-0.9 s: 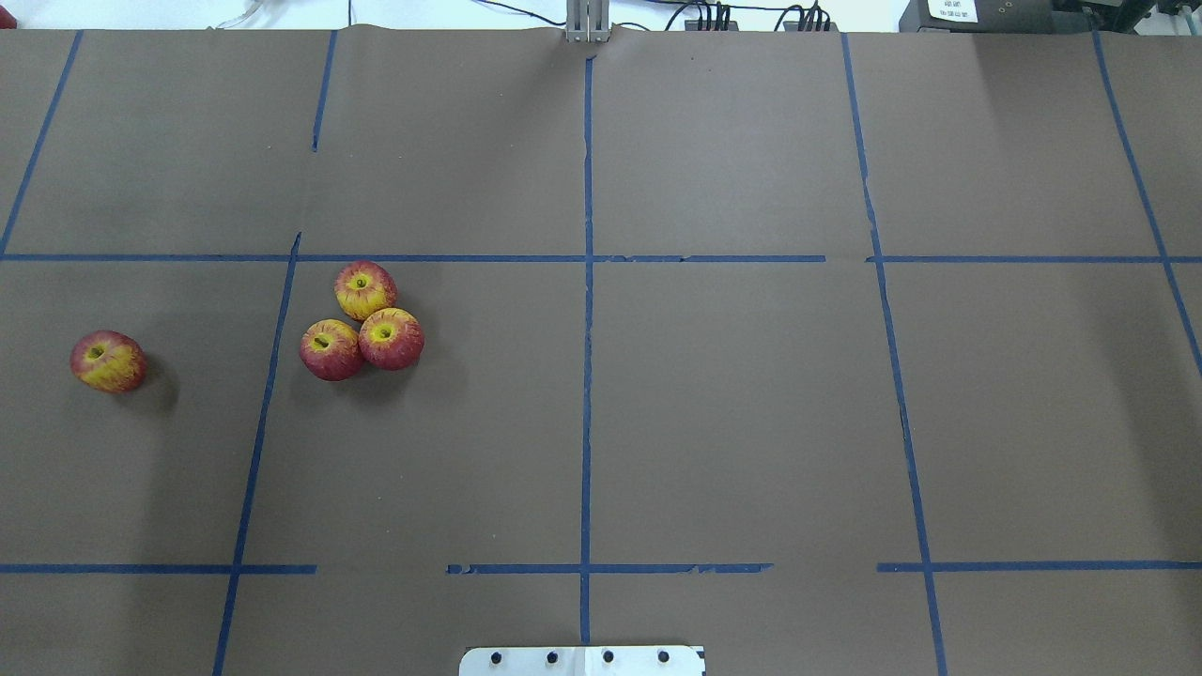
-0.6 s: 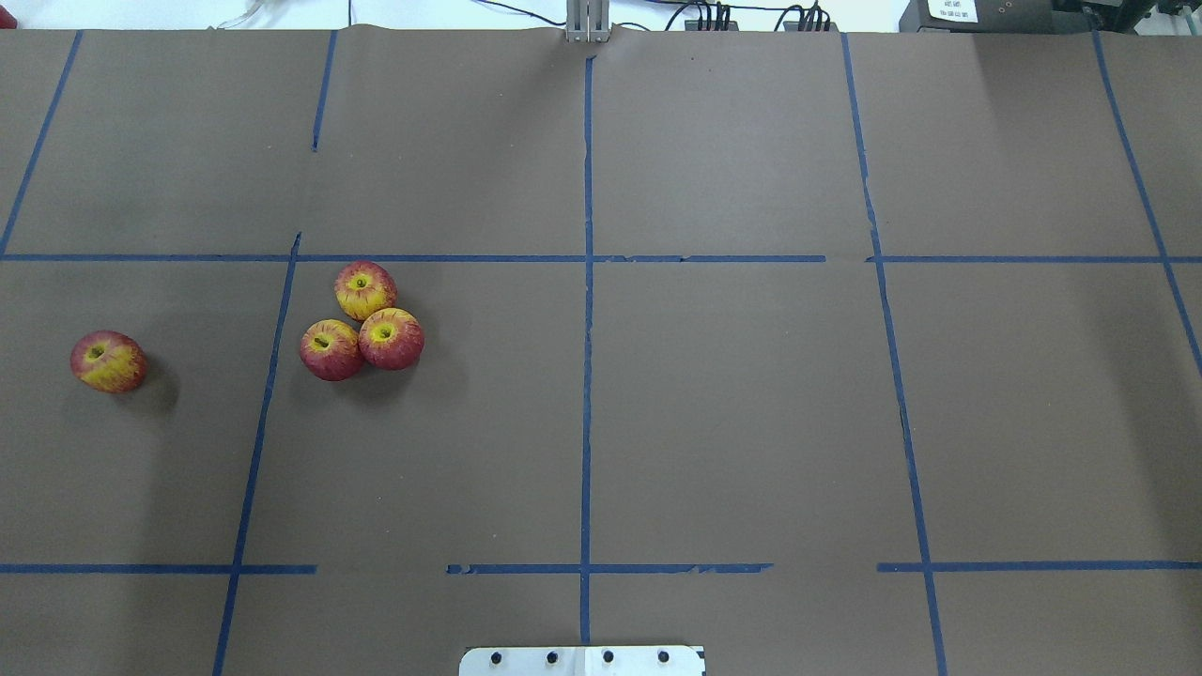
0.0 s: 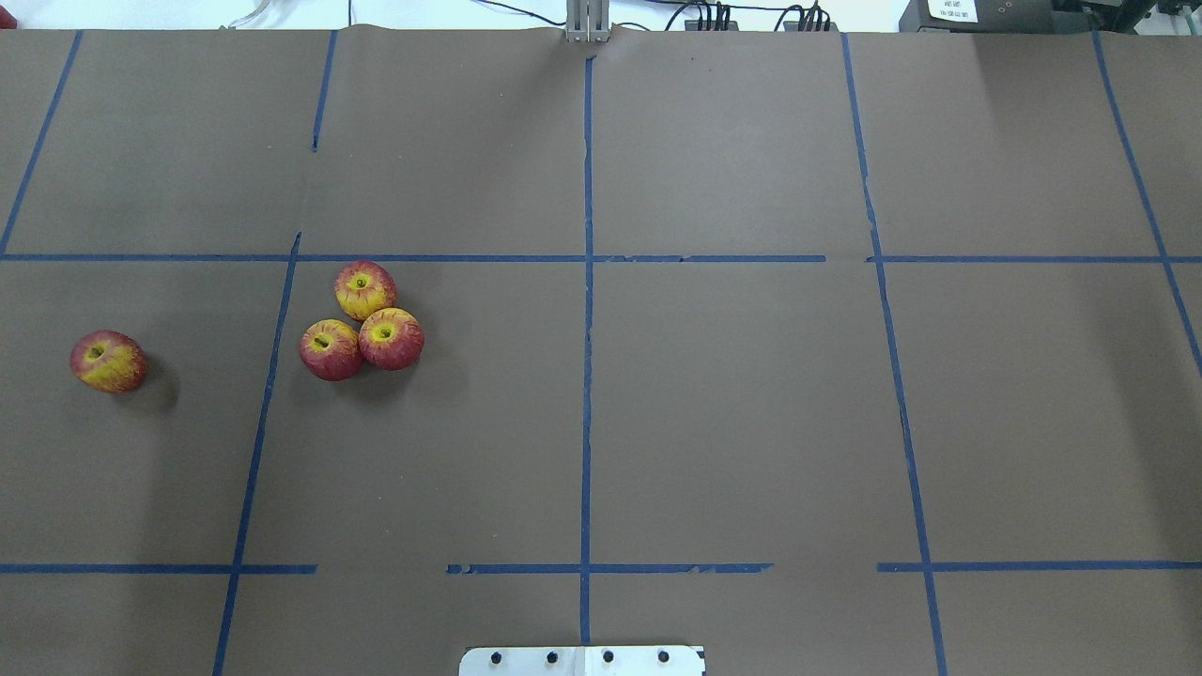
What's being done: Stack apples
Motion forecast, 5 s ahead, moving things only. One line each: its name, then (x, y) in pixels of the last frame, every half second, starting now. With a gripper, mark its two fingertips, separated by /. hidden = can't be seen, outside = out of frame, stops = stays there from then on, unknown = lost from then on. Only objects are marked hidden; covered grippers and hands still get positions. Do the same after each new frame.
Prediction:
red-yellow apple: (109, 362) (109, 362) (109, 362) (109, 362) (109, 362) (109, 362) (111, 361) (154, 334) (295, 307) (328, 302) (344, 302)
robot's left gripper: outside outside outside (33, 334)/(100, 321) (65, 346)/(132, 334) (66, 362)/(135, 352) (80, 369)/(144, 360) (128, 344)/(182, 336) (275, 313)/(328, 296) (320, 305)/(373, 289) (327, 321)/(380, 307)

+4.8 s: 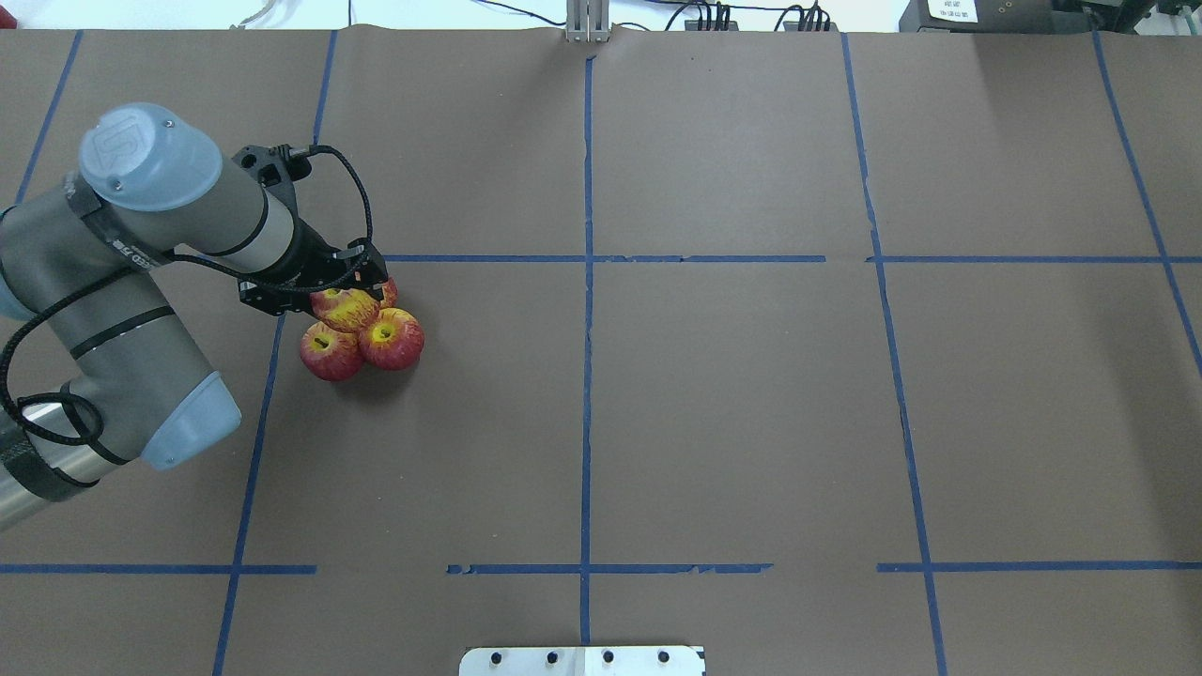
robot's left gripper: (325, 315)/(378, 300) (327, 322)/(380, 308) (325, 323)/(378, 308) (317, 321)/(383, 303) (305, 303)/(376, 283) (232, 235)/(312, 220) (51, 187)/(137, 193) outside outside outside outside

